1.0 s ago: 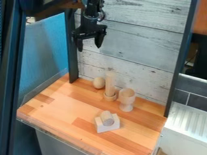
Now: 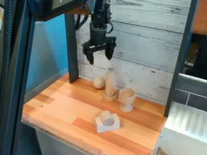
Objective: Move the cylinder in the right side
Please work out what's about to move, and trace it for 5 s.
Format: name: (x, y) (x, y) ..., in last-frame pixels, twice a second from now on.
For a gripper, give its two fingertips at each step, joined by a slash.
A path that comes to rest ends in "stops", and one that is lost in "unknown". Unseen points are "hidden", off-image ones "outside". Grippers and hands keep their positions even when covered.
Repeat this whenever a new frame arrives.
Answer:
tall wooden cylinder: (110, 85) (110, 85) (110, 85) (110, 85) (110, 85) (109, 84) (109, 77) (111, 77) (117, 86) (125, 102) (128, 105)
black robot gripper: (92, 64)/(109, 60) (96, 65)/(113, 60) (99, 71)/(116, 67) (100, 77)/(117, 73) (103, 80)/(119, 76) (104, 78)/(115, 76) (102, 71)/(114, 68) (102, 70)/(116, 66) (108, 78)/(123, 74) (114, 95)/(130, 92) (119, 99)/(135, 97)

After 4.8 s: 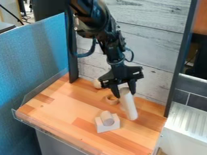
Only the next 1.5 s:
tall wooden cylinder: (128, 104) (128, 107) (129, 109) (129, 110)
black robot gripper: (118, 98)/(133, 94) (121, 100)/(136, 99) (120, 100)/(138, 100) (120, 100)/(139, 100)

